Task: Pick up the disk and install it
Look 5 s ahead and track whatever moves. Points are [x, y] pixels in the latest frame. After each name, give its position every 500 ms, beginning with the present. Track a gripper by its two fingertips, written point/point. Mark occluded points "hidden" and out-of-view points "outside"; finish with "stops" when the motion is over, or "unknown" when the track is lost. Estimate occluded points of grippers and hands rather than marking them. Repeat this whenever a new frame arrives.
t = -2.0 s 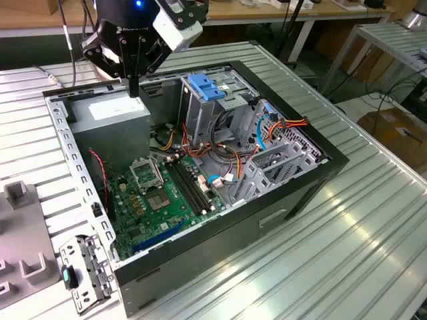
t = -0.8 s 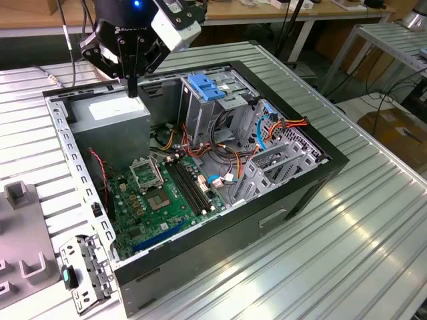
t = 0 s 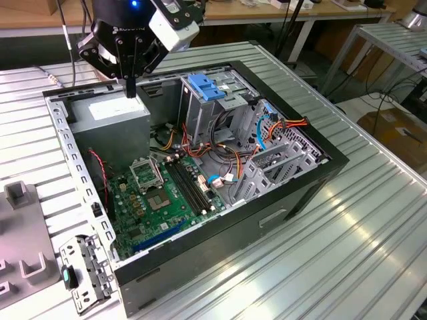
gripper: [132, 96]/[131, 96] [131, 96]/[131, 96] [131, 96]/[130, 96] [130, 96]/[129, 96] [129, 96]/[129, 96] [128, 96]/[128, 96] [127, 97]/[126, 97] [126, 97]/[126, 97] [125, 97]/[125, 97] stops

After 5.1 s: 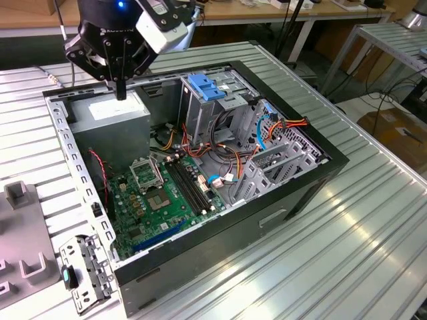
gripper: [122, 98]/[122, 98] [121, 98]/[121, 98] [120, 99]/[120, 99] [119, 99]/[119, 99] [118, 99]/[118, 99] [116, 100]/[116, 100] [115, 100]/[115, 100] [114, 100]/[113, 100] [112, 100]/[112, 101] stops

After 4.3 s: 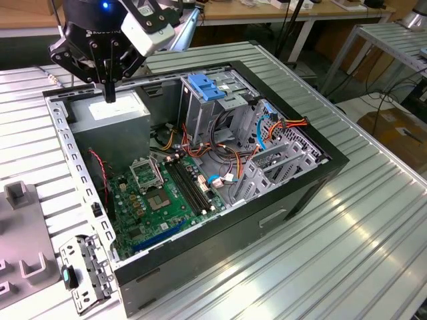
gripper: [112, 101]/[111, 101] [110, 101]/[110, 101] [109, 101]/[109, 101] [108, 102]/[107, 102] [105, 102]/[105, 102] [100, 103]/[100, 103] [97, 104]/[96, 104] [95, 104]/[95, 105] [92, 105]/[92, 105] [89, 106]/[88, 106] [85, 107]/[85, 107]

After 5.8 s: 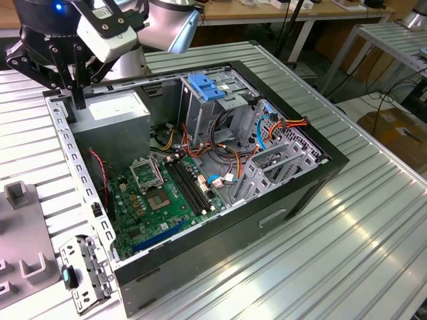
gripper: [82, 107]/[82, 107] [80, 108]/[80, 108] [78, 108]/[77, 108] [76, 109]/[75, 109] [74, 109]/[74, 109] [70, 110]/[70, 110] [62, 111]/[62, 111] [53, 111]/[52, 111] [46, 112]/[46, 112] [44, 113]/[43, 113] [40, 114]/[39, 114]

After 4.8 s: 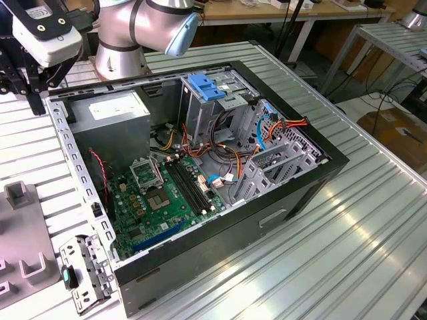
gripper: [42, 113]/[41, 113] [37, 114]/[37, 114] [35, 115]/[34, 115] [32, 115]/[32, 115] [28, 116]/[28, 116] [24, 117]/[24, 117] [20, 118]/[20, 118] [16, 119]/[16, 119] [12, 119]/[11, 120] [8, 120]/[7, 120] [3, 121]/[2, 121]

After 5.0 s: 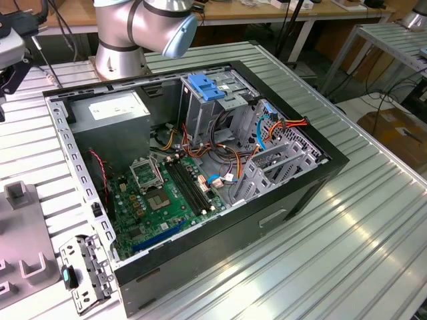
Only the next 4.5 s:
gripper: [3, 121]/[2, 121] outside outside outside outside outside outside outside outside outside

